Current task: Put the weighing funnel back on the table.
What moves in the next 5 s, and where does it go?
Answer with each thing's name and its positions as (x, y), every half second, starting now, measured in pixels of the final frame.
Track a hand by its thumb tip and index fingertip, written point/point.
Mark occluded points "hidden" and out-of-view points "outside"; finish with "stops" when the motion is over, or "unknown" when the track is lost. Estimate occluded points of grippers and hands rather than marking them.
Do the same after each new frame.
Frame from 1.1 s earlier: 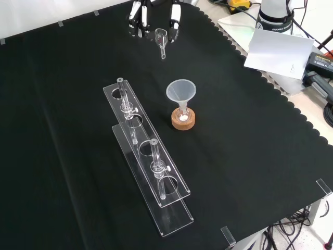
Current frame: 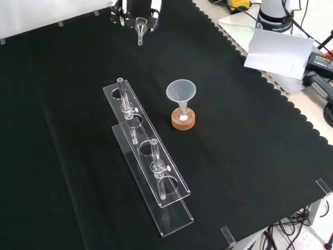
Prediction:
small glass weighing funnel: (141, 29) (130, 38) (119, 47) (113, 59) (112, 70) (114, 81) (114, 84) (114, 89) (114, 91) stops
robot hand: (152, 30)/(132, 26) (141, 39)/(121, 35) (130, 48)/(111, 45) (123, 59)/(104, 56) (123, 70)/(104, 68) (124, 80)/(105, 78) (124, 83)/(106, 82) (124, 87)/(106, 86) (124, 90)/(106, 88) stops

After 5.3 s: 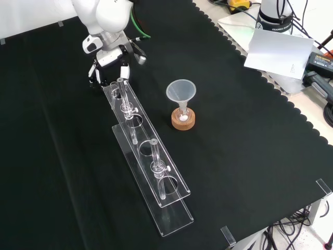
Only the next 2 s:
robot hand: (124, 92)/(106, 90) (124, 92)/(105, 90) (126, 90)/(97, 91) (125, 82)/(94, 82) (126, 72)/(93, 69)

